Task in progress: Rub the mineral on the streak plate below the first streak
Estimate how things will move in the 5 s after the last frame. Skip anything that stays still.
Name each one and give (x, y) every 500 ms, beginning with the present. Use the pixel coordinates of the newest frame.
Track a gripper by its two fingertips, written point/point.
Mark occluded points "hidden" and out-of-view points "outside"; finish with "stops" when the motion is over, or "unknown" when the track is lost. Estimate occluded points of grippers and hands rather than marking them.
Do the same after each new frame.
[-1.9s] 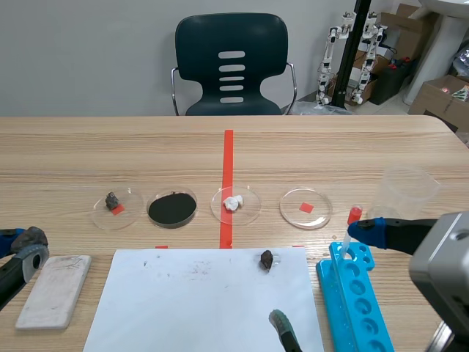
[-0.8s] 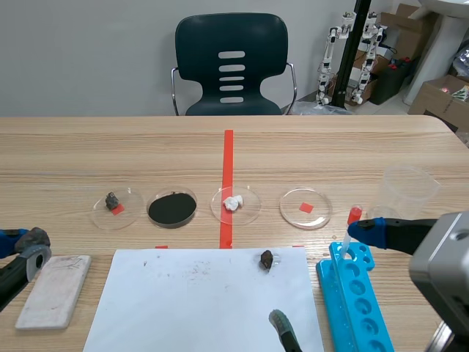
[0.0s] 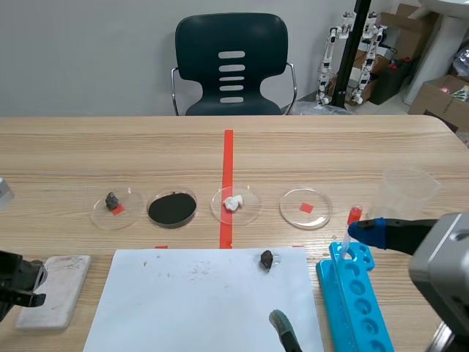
dark gray mineral: (32, 271) hidden hidden hidden (38, 307) (42, 305) (51, 305) (40, 305) (51, 301) (45, 302) (30, 305)
robot's left gripper: (24, 271)/(35, 273) (43, 290)/(55, 289) (52, 290)/(63, 288) (39, 304)/(51, 302) (43, 305)/(54, 302) (29, 305)/(41, 303) (66, 297)/(76, 295) (27, 305)/(39, 303) (59, 298)/(70, 296) (35, 299)/(46, 298) (49, 300)/(60, 299)

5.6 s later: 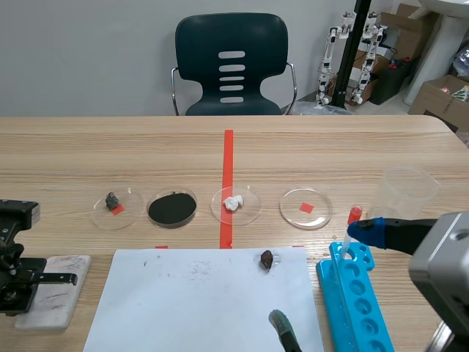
dark gray mineral: (13, 307) (50, 305) (45, 304) hidden (84, 186) (119, 212) (131, 225) stops
robot's left gripper: (11, 303)/(23, 303) (51, 303)/(62, 301) (42, 301)/(53, 300) (26, 283)/(37, 283) (48, 192)/(59, 194) (110, 200)/(121, 205) (123, 222)/(133, 229) stops

